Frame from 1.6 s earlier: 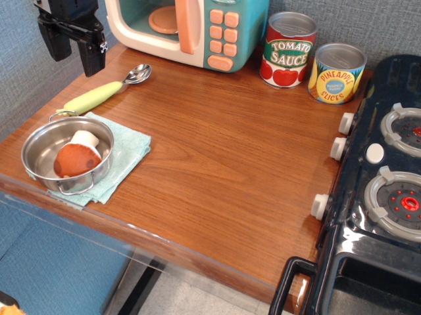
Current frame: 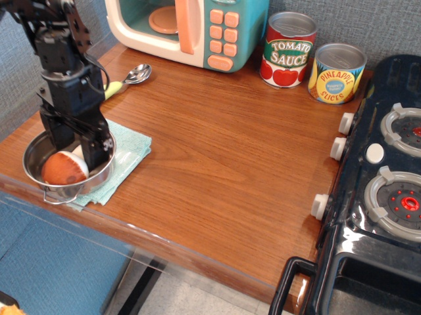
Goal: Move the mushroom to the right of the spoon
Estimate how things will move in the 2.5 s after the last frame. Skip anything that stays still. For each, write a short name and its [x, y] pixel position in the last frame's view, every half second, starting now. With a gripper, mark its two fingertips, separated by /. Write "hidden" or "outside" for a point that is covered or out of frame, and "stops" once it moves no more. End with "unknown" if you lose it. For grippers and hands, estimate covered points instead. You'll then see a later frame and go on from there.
brown and white toy mushroom: [68, 166] [64, 149] [77, 101] [112, 77] [141, 87] [153, 96]
black robot gripper: [63, 147]/[96, 165] [66, 134]/[91, 148] [81, 88]/[101, 96] [112, 67]/[132, 73] [139, 78]/[160, 85] [136, 74]/[170, 85]

